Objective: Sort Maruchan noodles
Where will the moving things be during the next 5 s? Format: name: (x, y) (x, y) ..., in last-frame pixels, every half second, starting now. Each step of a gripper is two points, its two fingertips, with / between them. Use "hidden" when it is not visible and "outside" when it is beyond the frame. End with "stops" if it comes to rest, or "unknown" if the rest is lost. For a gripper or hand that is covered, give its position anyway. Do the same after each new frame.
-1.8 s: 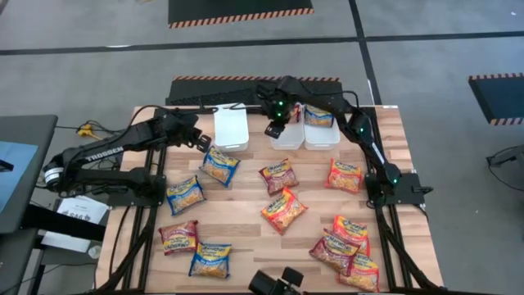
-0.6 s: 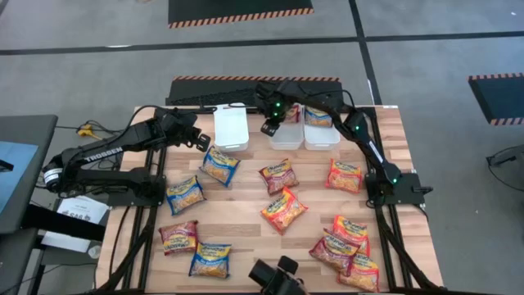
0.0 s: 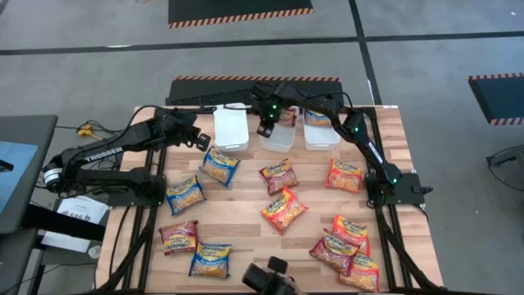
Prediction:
dark red noodle packet: (283, 116) (282, 115) (282, 115) (281, 114) (279, 114) (274, 113) stops
robot's left gripper: (201, 129)/(201, 129) (201, 129)/(201, 129) (201, 129)/(201, 129) (200, 129)/(200, 129) (200, 128)/(200, 128) (200, 128)/(200, 128) (198, 130)/(198, 130) (199, 133)/(199, 133) (202, 157)/(202, 157) (196, 179)/(196, 179) (197, 183)/(197, 183)
robot's right gripper: (264, 130)/(266, 126) (274, 131)/(277, 126) (291, 121)/(294, 117) (299, 120)/(302, 115) (301, 125)/(304, 121) (291, 119)/(294, 115) (299, 114)/(302, 109) (298, 101)/(302, 97) (302, 121)/(307, 117) (305, 183)/(309, 178) (306, 223)/(312, 218)

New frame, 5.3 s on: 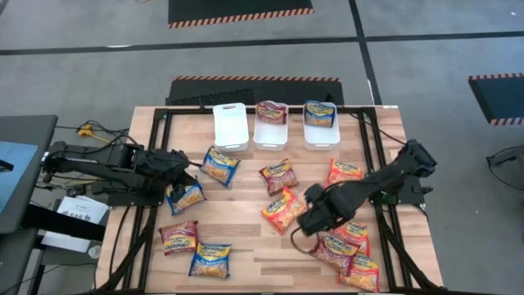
orange noodle packet: (344, 176) (344, 176) (344, 176) (344, 176) (344, 176) (344, 176) (345, 177) (347, 178) (349, 178) (343, 177) (331, 170)
robot's left gripper: (197, 183)/(197, 183) (197, 181)/(197, 181) (197, 180)/(197, 180) (197, 180)/(197, 180) (199, 178)/(199, 179) (198, 170)/(201, 175) (198, 171)/(201, 175) (198, 171)/(201, 175) (198, 171)/(201, 175) (198, 171)/(201, 175) (198, 166)/(201, 170)
robot's right gripper: (320, 213)/(327, 208) (340, 160)/(345, 156) (340, 161)/(345, 157) (336, 160)/(342, 154) (343, 164)/(350, 158) (343, 168)/(350, 160) (344, 172)/(350, 163) (346, 177)/(351, 169) (349, 176)/(350, 174) (346, 174)/(346, 174) (333, 169)/(333, 169)

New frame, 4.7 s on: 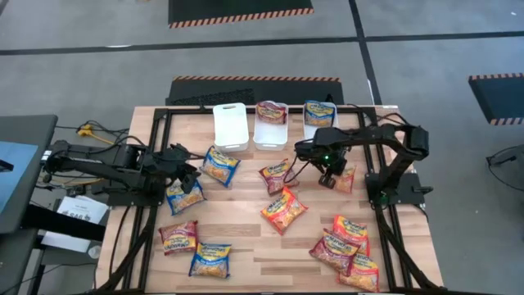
orange noodle packet: (340, 176) (321, 166) (294, 157) (283, 154) (270, 158) (264, 154) (260, 151) (260, 152) (260, 152) (258, 151) (249, 137)
robot's left gripper: (198, 169)/(201, 173) (197, 159)/(201, 162) (219, 141)/(223, 144) (241, 141)/(244, 146) (252, 146)/(255, 152) (252, 147)/(255, 153) (252, 147)/(255, 153) (258, 153)/(260, 159) (259, 153)/(261, 157) (260, 154)/(260, 154) (249, 140)/(249, 140)
robot's right gripper: (343, 173)/(343, 172) (323, 167)/(324, 167) (295, 158)/(295, 158) (287, 157)/(287, 157) (274, 156)/(275, 155) (270, 153)/(270, 153) (265, 152)/(265, 151) (263, 152)/(263, 152) (263, 153)/(263, 153) (263, 154)/(264, 152) (265, 149)/(270, 143)

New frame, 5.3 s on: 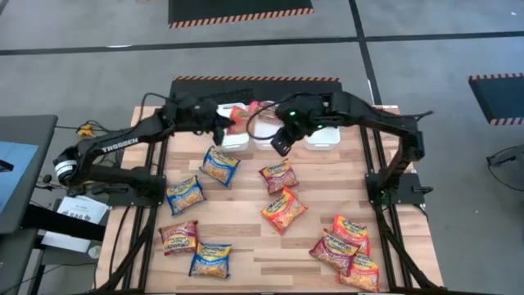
orange noodle packet: (239, 120) (229, 102) (234, 105) (234, 108) (233, 111) (232, 113) stops
robot's left gripper: (234, 120)/(234, 120) (225, 105)/(225, 105) (230, 108)/(230, 108) (223, 108)/(225, 109) (222, 112)/(228, 113) (217, 105)/(223, 106) (222, 114)/(228, 116) (218, 108)/(224, 110) (223, 110)/(227, 112) (227, 132)/(231, 134) (231, 129)/(235, 130)
robot's right gripper: (275, 140)/(280, 134) (285, 121)/(290, 115) (293, 113)/(298, 108) stops

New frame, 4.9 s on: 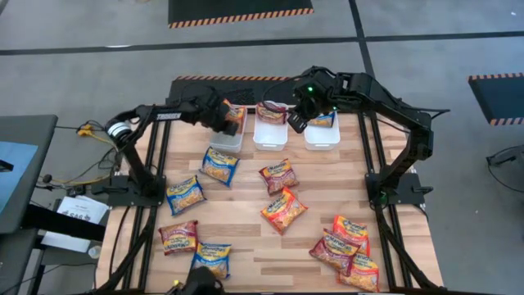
robot's left gripper: (231, 130)/(235, 131) (235, 121)/(238, 122) (236, 126)/(240, 127) (240, 123)/(243, 124) (229, 127)/(231, 130) (219, 152)/(220, 156) (211, 181)/(213, 186) (209, 189)/(212, 193) (205, 199)/(207, 202) (198, 198)/(200, 203) (197, 200)/(198, 206)
robot's right gripper: (293, 113)/(298, 107) (294, 114)/(299, 109) (295, 115)/(300, 110) (292, 123)/(296, 117) (290, 150)/(294, 144) (289, 191)/(295, 186) (302, 219)/(307, 213) (320, 234)/(323, 226) (323, 227)/(324, 218) (315, 218)/(316, 210) (285, 208)/(287, 200)

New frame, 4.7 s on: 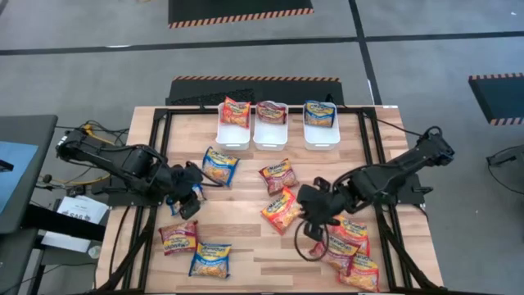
dark red noodle packet: (334, 252) (334, 252) (334, 252) (334, 252) (334, 252) (334, 252) (335, 252) (335, 252) (326, 238) (307, 210) (287, 181)
robot's left gripper: (198, 198)/(200, 203) (196, 201)/(198, 207) (194, 205)/(195, 211) (196, 208)/(198, 213) (199, 209)/(201, 214) (199, 209)/(201, 214) (200, 208)/(202, 213) (200, 207)/(202, 212) (200, 207)/(202, 211) (200, 207)/(202, 211) (202, 202)/(204, 206)
robot's right gripper: (299, 217)/(301, 210) (279, 205)/(282, 193) (296, 216)/(302, 205) (317, 231)/(322, 219) (338, 242)/(345, 231) (337, 243)/(344, 233) (338, 248)/(345, 238) (340, 248)/(346, 240) (341, 246)/(341, 246) (330, 236)/(331, 236) (306, 200)/(306, 200)

